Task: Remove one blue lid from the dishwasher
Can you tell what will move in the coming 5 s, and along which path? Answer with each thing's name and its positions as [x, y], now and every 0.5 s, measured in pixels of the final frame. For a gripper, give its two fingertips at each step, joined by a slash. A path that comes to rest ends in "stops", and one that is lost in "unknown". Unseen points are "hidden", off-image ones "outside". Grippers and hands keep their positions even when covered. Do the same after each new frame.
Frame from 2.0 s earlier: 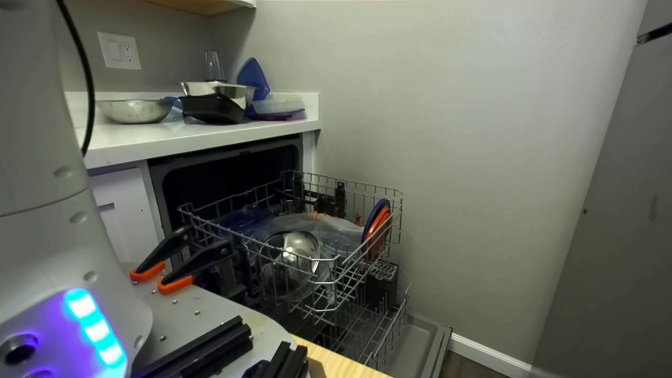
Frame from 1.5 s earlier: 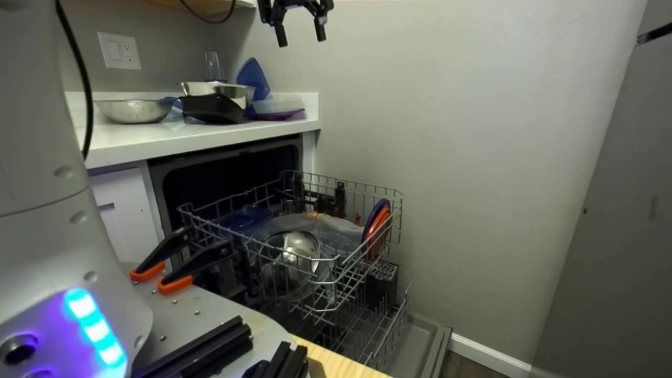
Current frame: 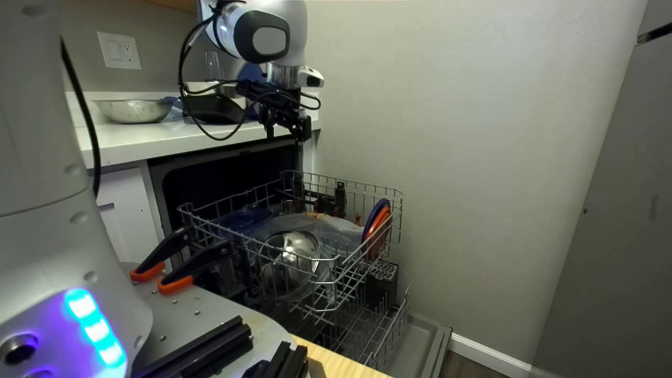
gripper: [296, 152]/[271, 141] [295, 153]/[270, 142] [294, 153]/[269, 142] [301, 170]/[280, 153] [288, 197]/[268, 179] [277, 211]/[255, 194] [278, 217]/[256, 200] [275, 220]/[255, 203] [267, 215]/[249, 194] [268, 210]/[250, 188] [263, 217]/[245, 196]

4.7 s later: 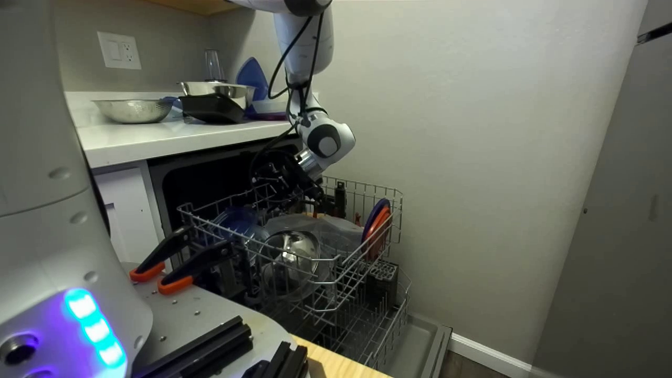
translucent blue plastic lid: [237, 220] [236, 220] [236, 220] [233, 219] [227, 217] [226, 215] [236, 209] [258, 196] [280, 182] [293, 167] [286, 149]
gripper: [267, 212]/[249, 190] [262, 217]/[243, 197] [255, 219]/[237, 199] [248, 218]/[231, 195] [241, 213]/[231, 198] [238, 208]/[235, 203] [252, 198]/[250, 195] [276, 181]/[273, 178] [299, 168]/[296, 166] [307, 152]/[304, 151] [296, 134]/[292, 132]

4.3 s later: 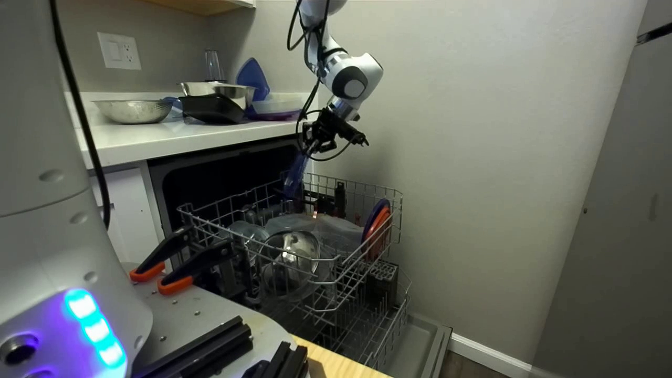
translucent blue plastic lid: [295, 173] [288, 155] [281, 137] [269, 110] [242, 89] [218, 82] [206, 83] [190, 98] [183, 106] [176, 110] [173, 113]
gripper: [306, 157]/[303, 155] [303, 141]/[299, 140] [283, 118]/[279, 117] [272, 92]/[267, 92] [244, 66]/[239, 66] [220, 48]/[215, 46] [222, 65]/[217, 62] [209, 82]/[206, 78] [206, 96]/[204, 92] [203, 101]/[200, 97] [198, 105]/[196, 101]

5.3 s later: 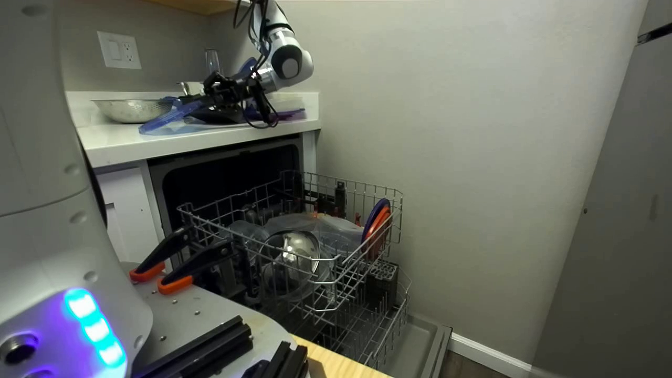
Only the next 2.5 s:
translucent blue plastic lid: [173, 116] [173, 122] [173, 129] stops
gripper: [198, 109]/[193, 100] [208, 115]/[195, 97] [233, 115]/[211, 99] [243, 108]/[220, 93] [253, 109]/[229, 94] [258, 110]/[233, 95]

